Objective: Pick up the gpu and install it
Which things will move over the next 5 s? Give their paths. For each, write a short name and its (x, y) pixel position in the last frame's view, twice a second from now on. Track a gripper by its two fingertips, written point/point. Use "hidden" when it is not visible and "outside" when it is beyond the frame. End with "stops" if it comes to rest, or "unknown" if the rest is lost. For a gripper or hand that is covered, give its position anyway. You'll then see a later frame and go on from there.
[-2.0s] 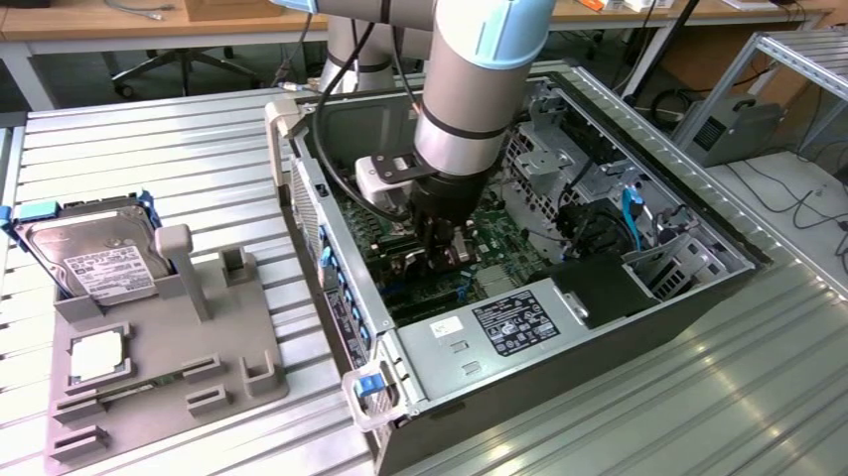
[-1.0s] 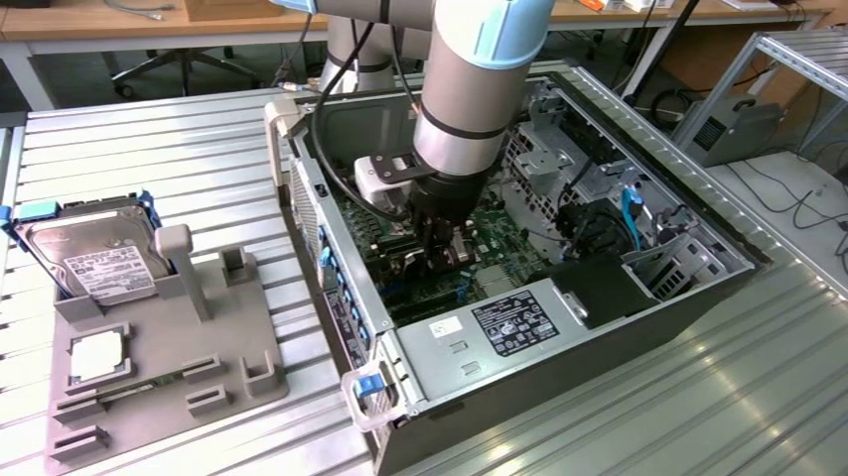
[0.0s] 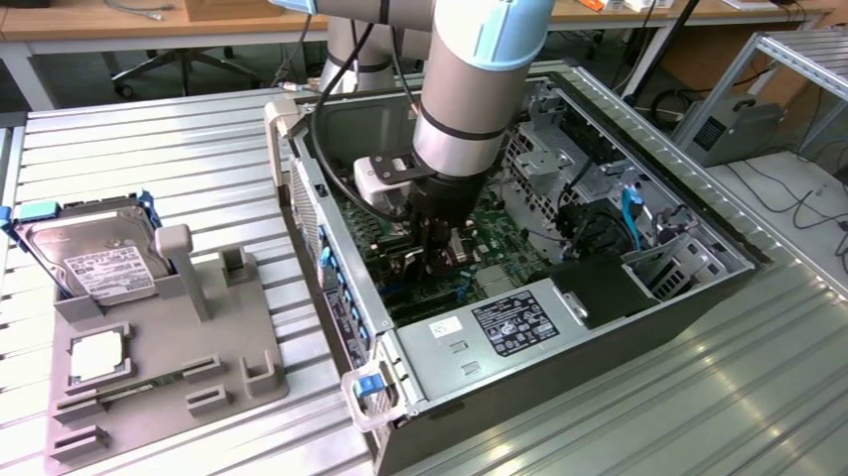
graphics card: (428, 274) (429, 269) (430, 265) (431, 260) stops
gripper: (417, 253)/(427, 273) (417, 252)/(427, 272) (418, 248)/(428, 269) (419, 243)/(429, 264) (420, 239)/(430, 260) stops

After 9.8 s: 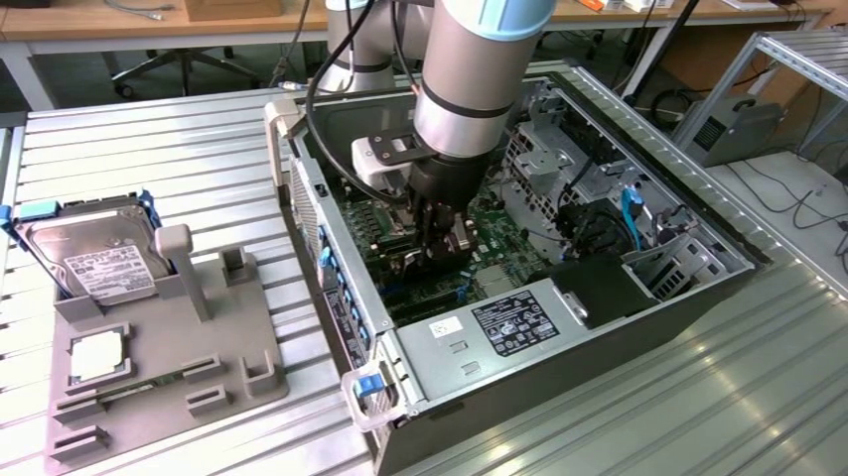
gripper: (419, 246)/(424, 257) (419, 246)/(424, 257) (419, 246)/(424, 257) (419, 246)/(424, 257) (419, 246)/(424, 257) (416, 239)/(428, 264) (414, 233)/(431, 268) (413, 230)/(433, 269) (414, 223)/(434, 263) (415, 216)/(435, 256) (416, 207)/(437, 247)

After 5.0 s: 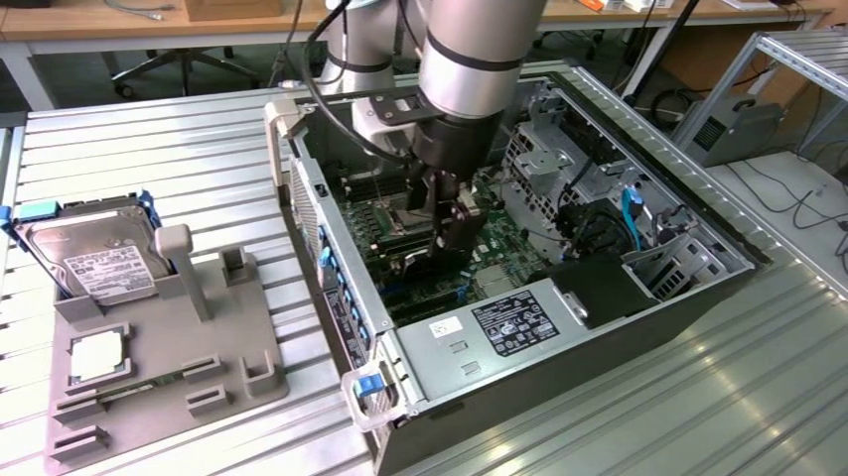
gripper: (416, 207)/(437, 247) (418, 195)/(440, 236) (419, 188)/(441, 229) (420, 181)/(443, 223) (421, 181)/(443, 223) (421, 181)/(443, 223) (421, 182)/(443, 222) (424, 190)/(439, 217) (428, 199)/(433, 210) stops

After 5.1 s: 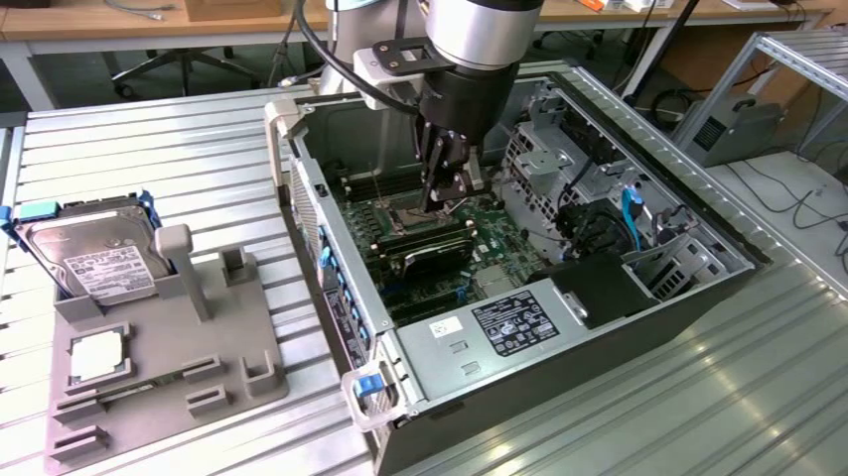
gripper: (431, 204)/(431, 205) (431, 204)/(431, 205) (430, 204)/(431, 205) (429, 209)/(430, 210) (428, 217)/(428, 217) (426, 223)/(426, 223) (425, 227)/(425, 228) (422, 230)/(422, 230) (419, 236)/(420, 236) stops

